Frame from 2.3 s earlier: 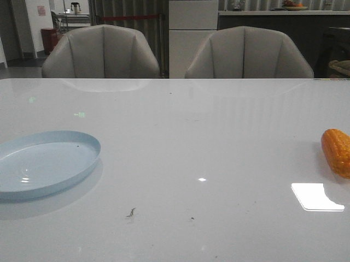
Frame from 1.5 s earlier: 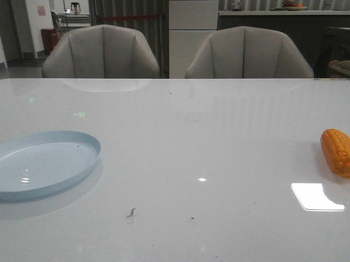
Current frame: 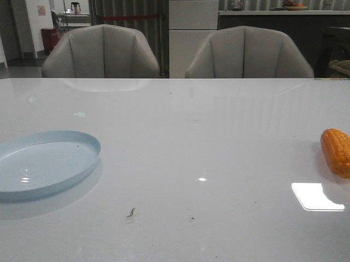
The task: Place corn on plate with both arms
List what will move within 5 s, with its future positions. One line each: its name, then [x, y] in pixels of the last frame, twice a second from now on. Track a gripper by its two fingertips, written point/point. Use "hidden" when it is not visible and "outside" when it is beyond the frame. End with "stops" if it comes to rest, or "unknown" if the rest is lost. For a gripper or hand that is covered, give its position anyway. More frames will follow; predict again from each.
light blue plate: [40, 164] [40, 164] [40, 164] [40, 164] [40, 164] [40, 164] [57, 144] [97, 113] [149, 100] [168, 131] [188, 162]
robot's left gripper: outside outside outside outside outside outside [2, 166]/[10, 167] [55, 101]/[61, 99] [121, 96]/[127, 94] [141, 154]/[148, 152] [138, 145]/[157, 141]

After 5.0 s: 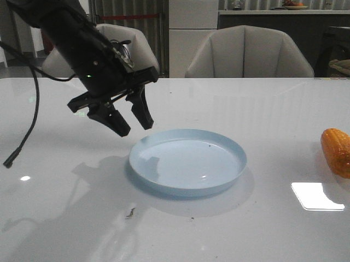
orange corn cob: [338, 153] [338, 153] [338, 153] [337, 137] [337, 120] [311, 81] [239, 109] [193, 143] [193, 156] [195, 152] [194, 153]
robot's left gripper: [138, 145]/[157, 141] [83, 61]/[102, 61] outside outside outside outside outside outside outside outside outside
robot's right gripper: outside outside outside [337, 143]/outside [337, 161]/outside [300, 83]/[326, 83] [203, 91]/[226, 88] [170, 145]/[195, 143] [169, 162]/[195, 160] [164, 123]/[191, 122] [170, 25]/[197, 27]

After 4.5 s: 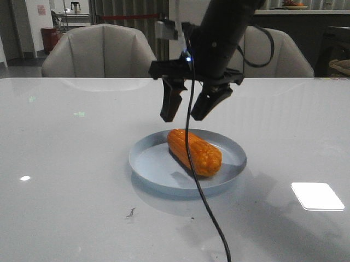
robot's right gripper: [165, 125]/[191, 124] [169, 30]/[196, 31] outside outside outside outside outside outside outside outside outside

